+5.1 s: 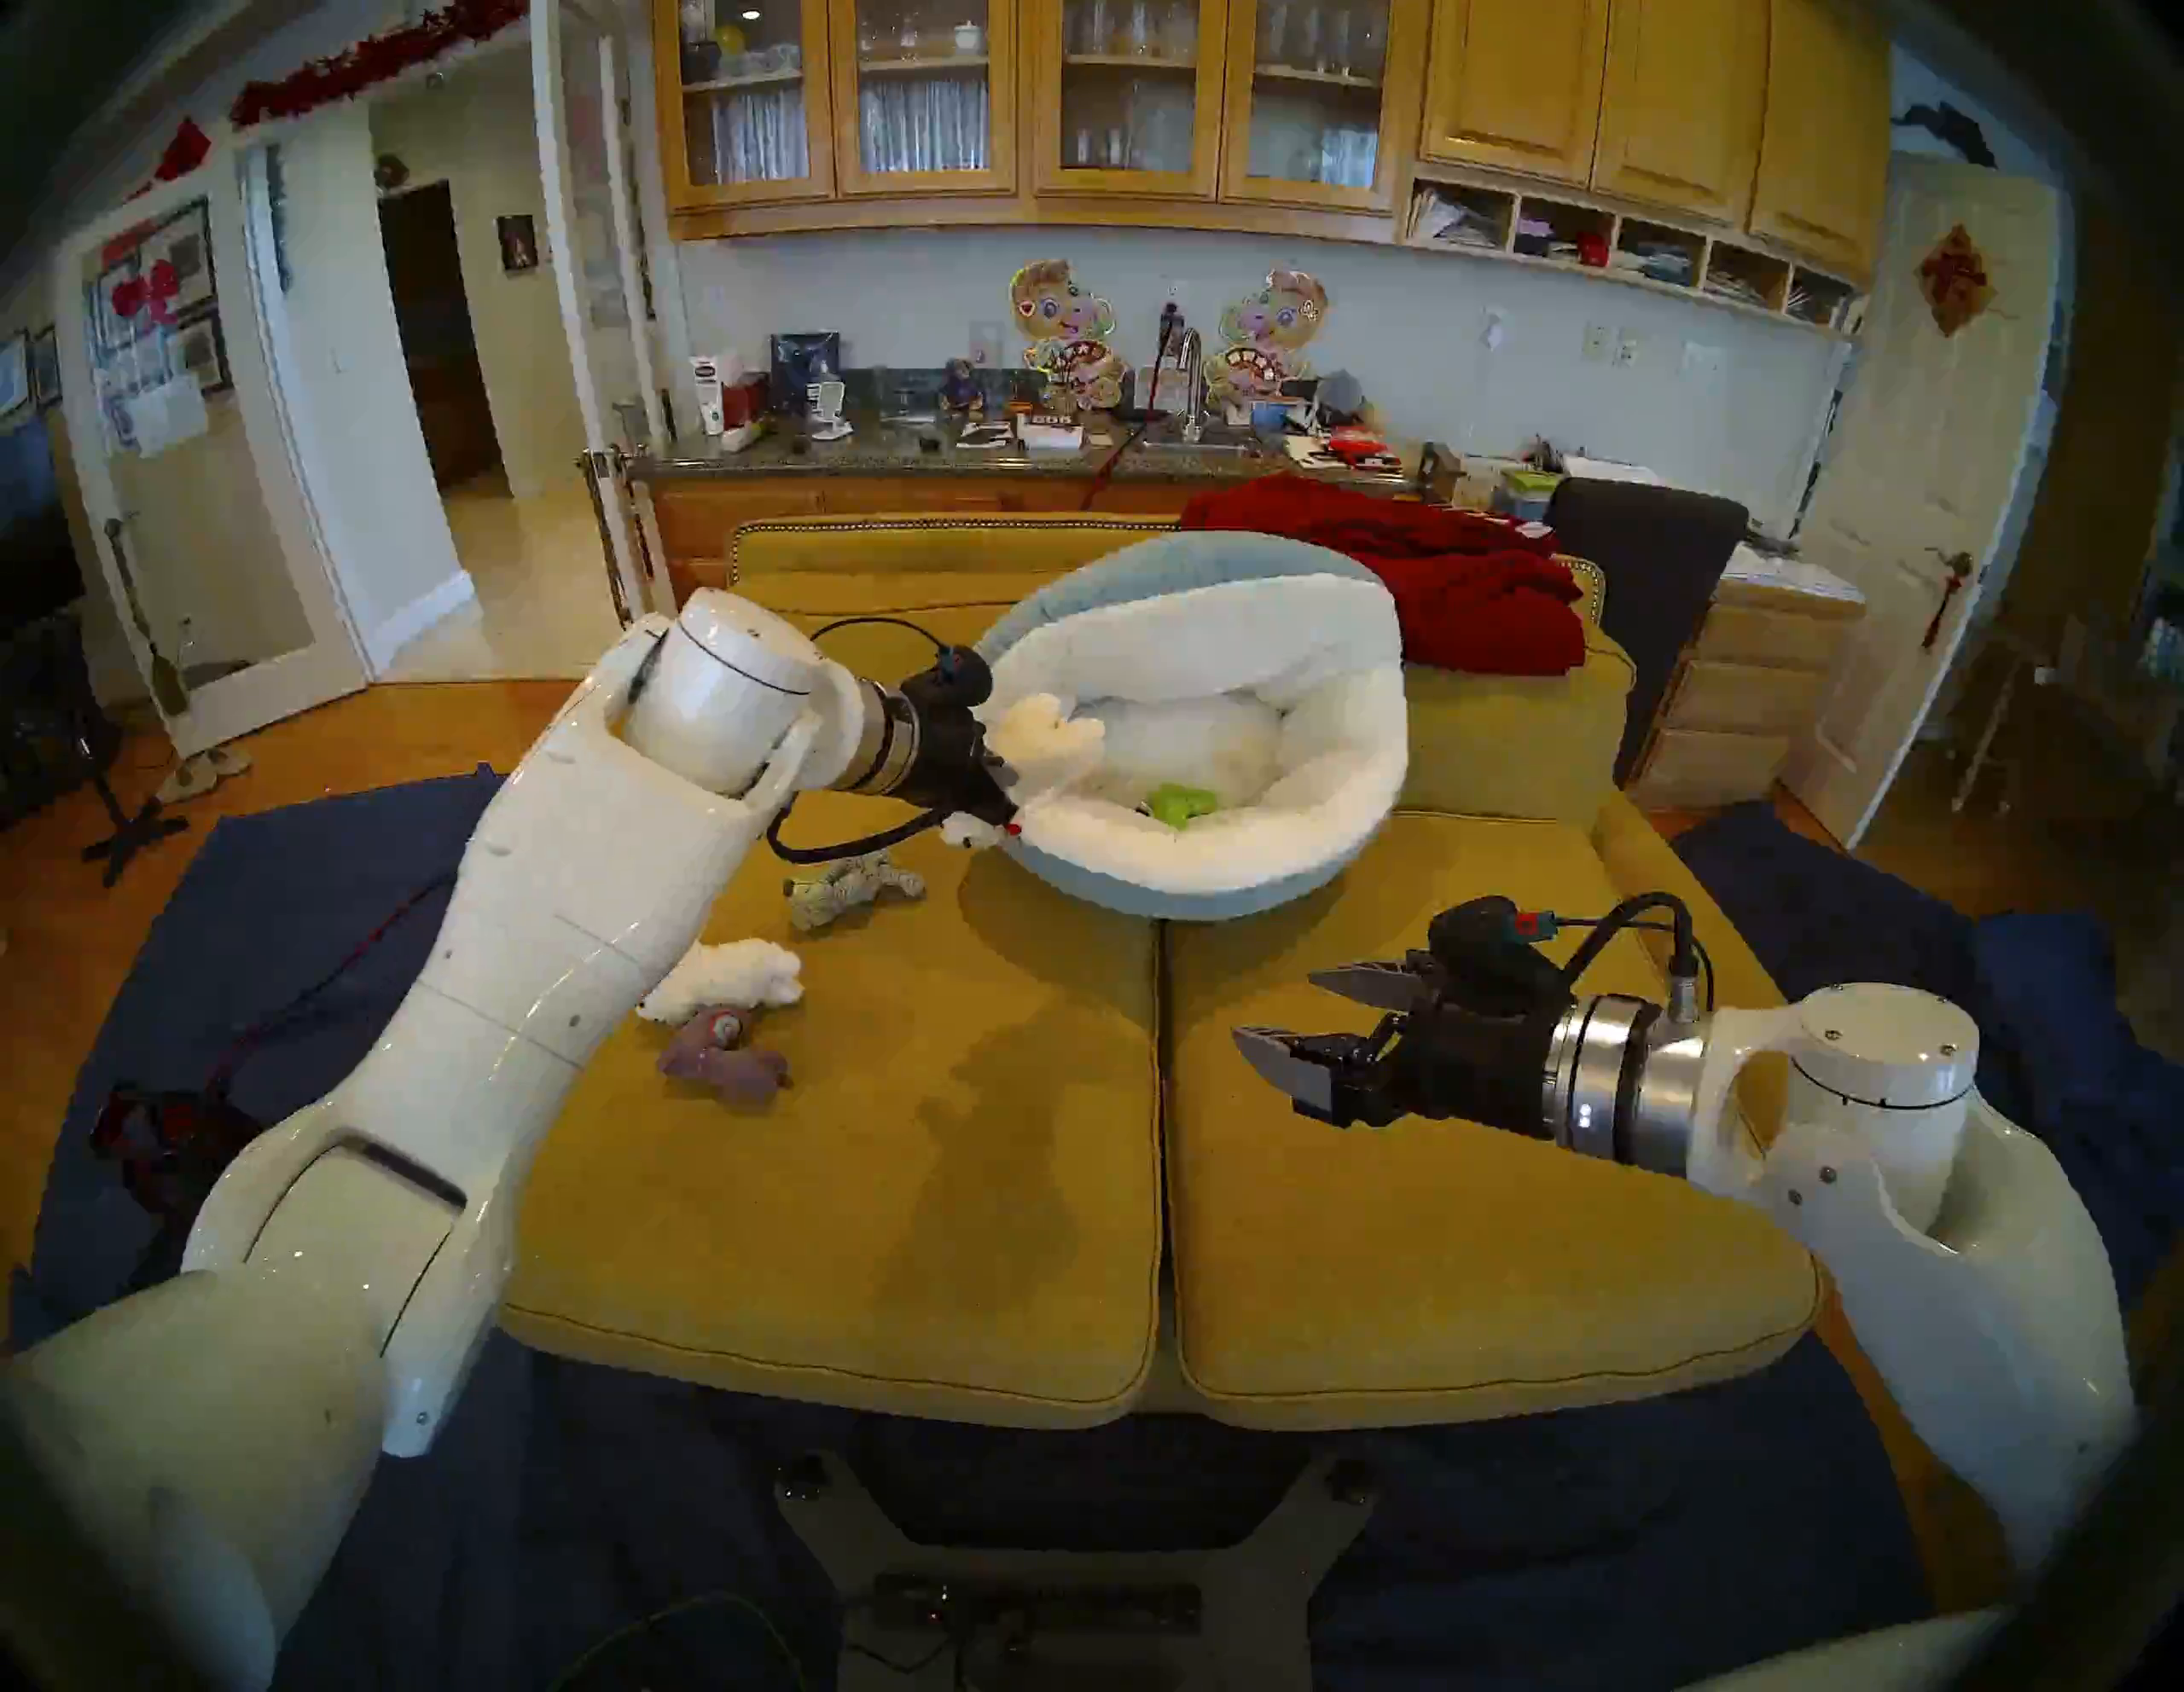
white lamb plush toy: (1014, 767) (1068, 744) (1110, 758) (1116, 802) (1116, 805) (1116, 805) (1116, 805) (1116, 805) (1116, 805) (1116, 805) (1113, 767)
robot's left gripper: (990, 755)/(993, 757) (1046, 731)/(1049, 733) (1091, 741)/(1094, 743) (1083, 718)/(1122, 747) (1080, 653)/(1150, 695) (1106, 653)/(1174, 690) (1075, 711)/(1139, 750) (1075, 728)/(1134, 766) (1076, 763)/(1122, 794) (1092, 772)/(1095, 773) (1084, 739)/(1086, 741)

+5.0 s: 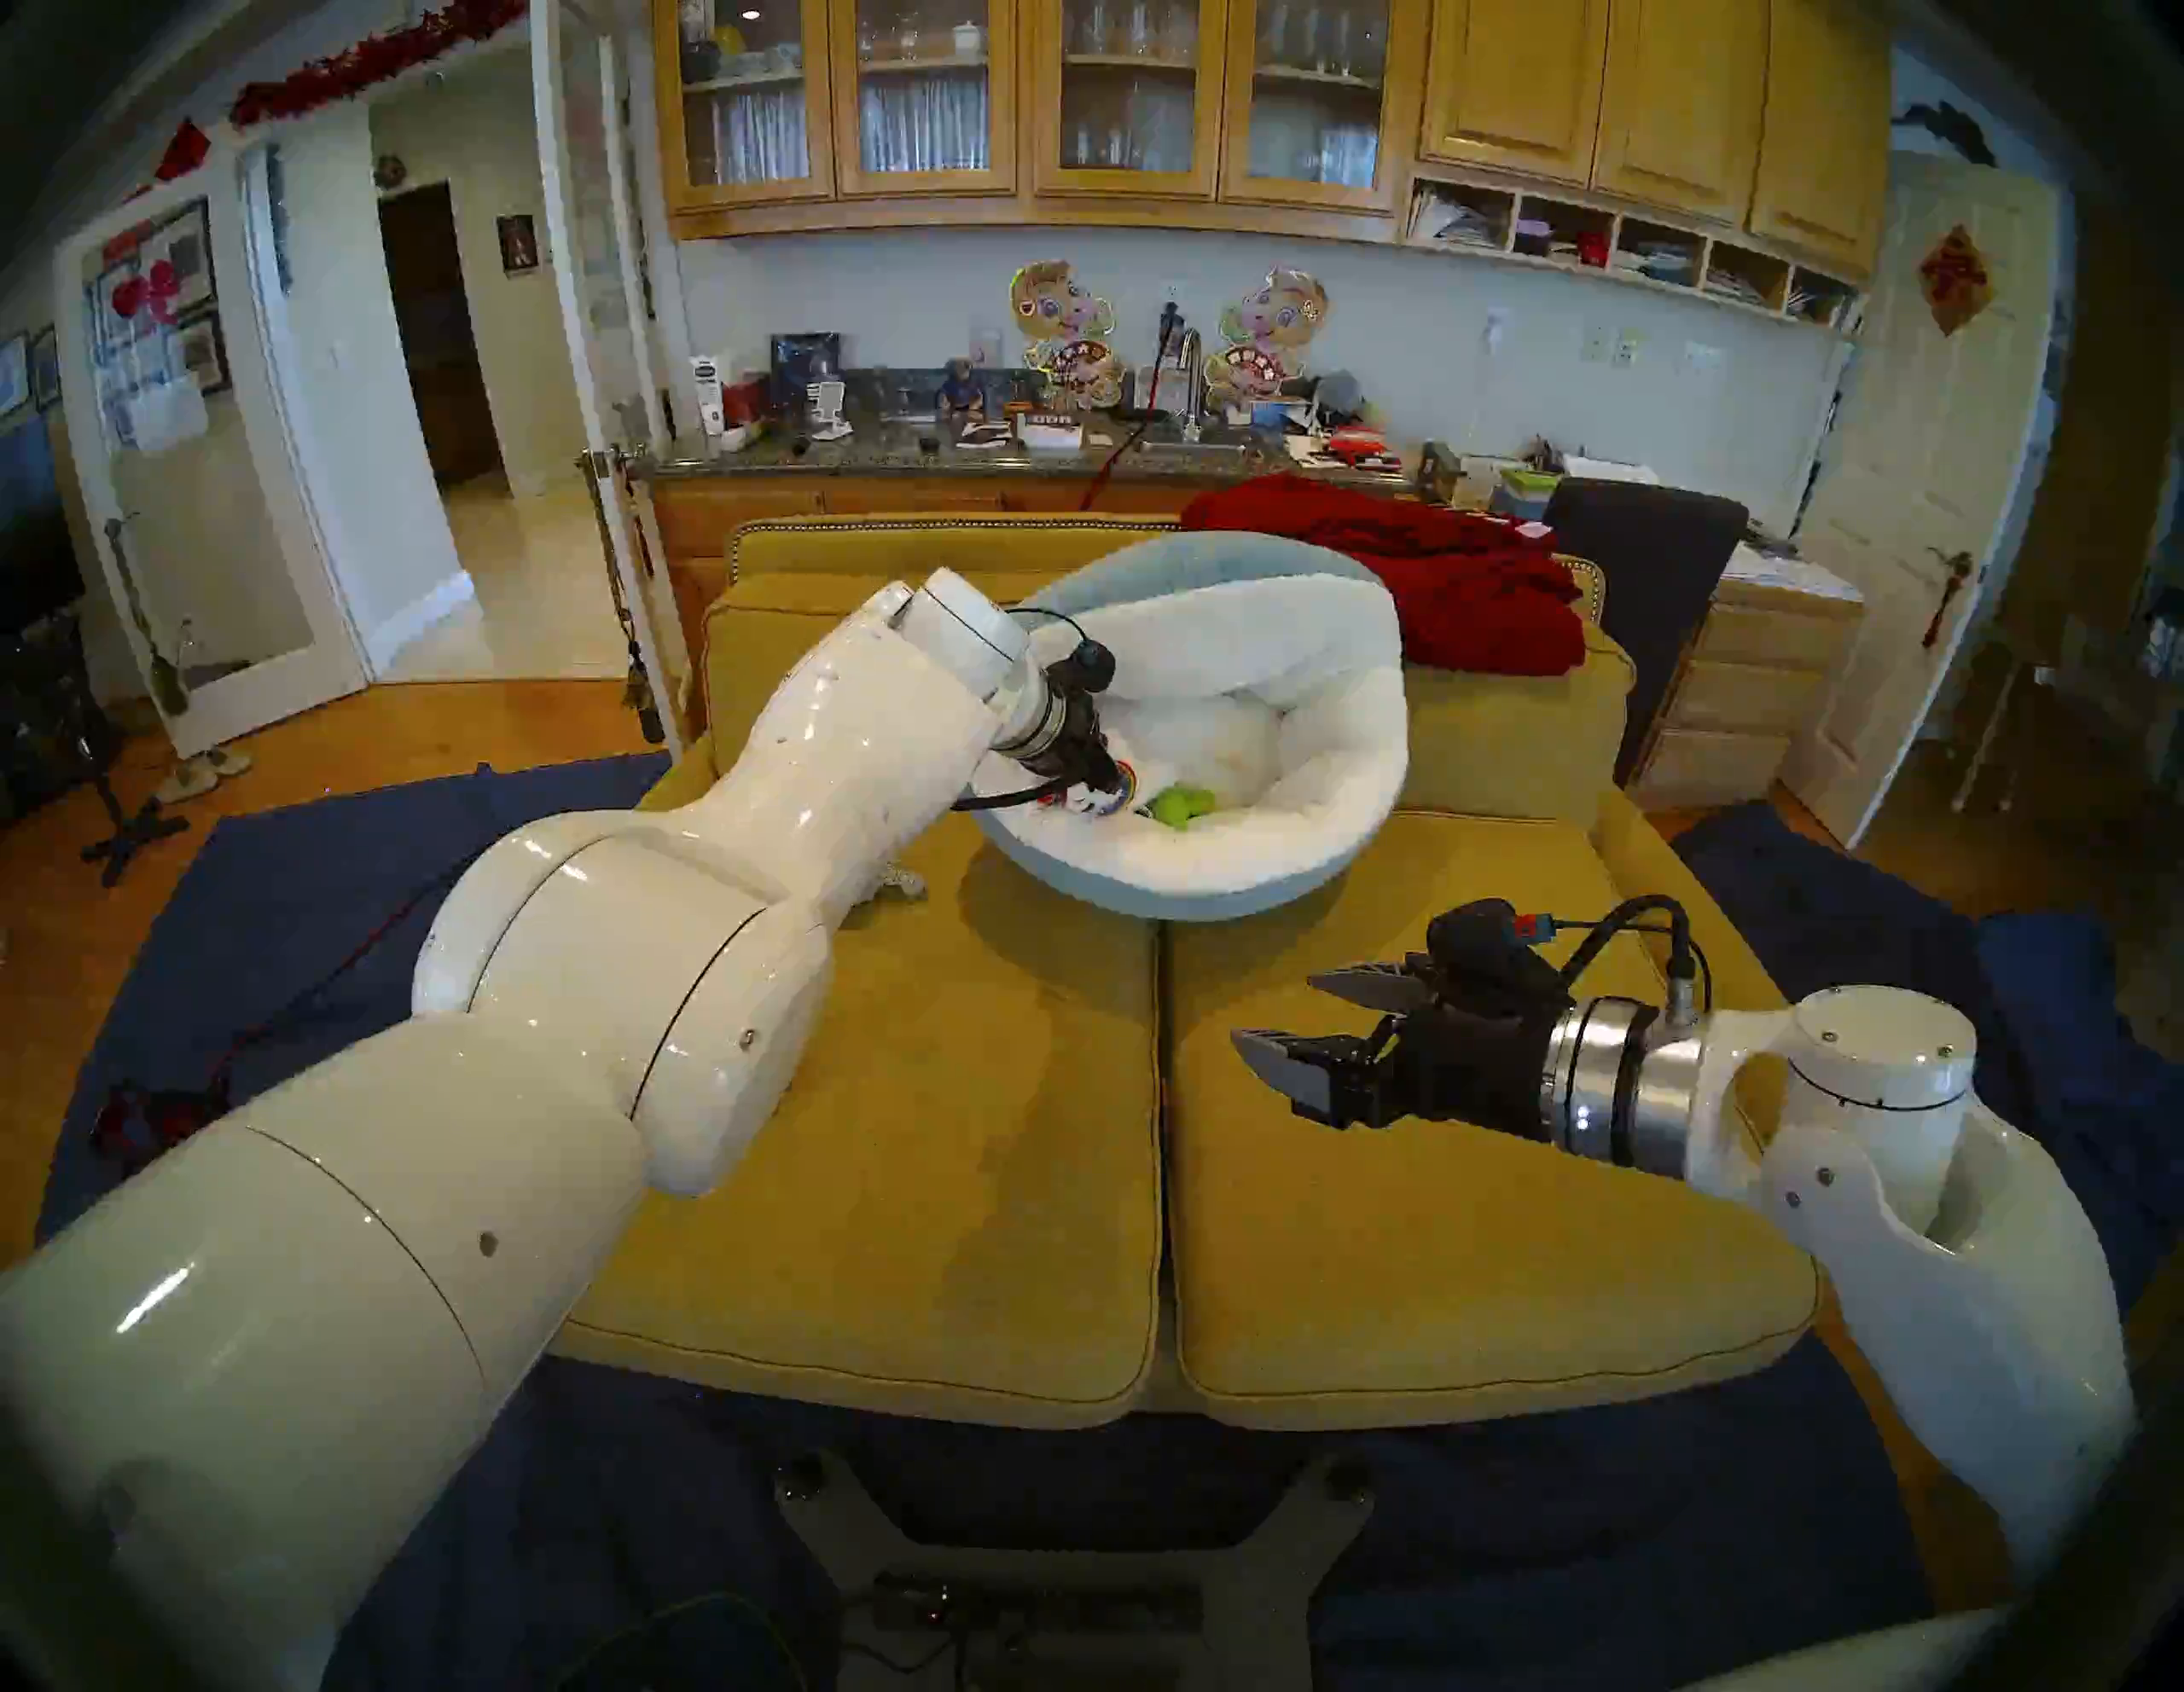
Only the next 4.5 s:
robot's left gripper: (1084, 739)/(1086, 741) (1068, 721)/(1115, 760) (1079, 719)/(1140, 764) (1080, 709)/(1140, 748) (1049, 735)/(1109, 770) (1012, 674)/(1070, 708) (940, 649)/(997, 681) (867, 647)/(923, 677) (792, 687)/(845, 714) (780, 710)/(833, 743)

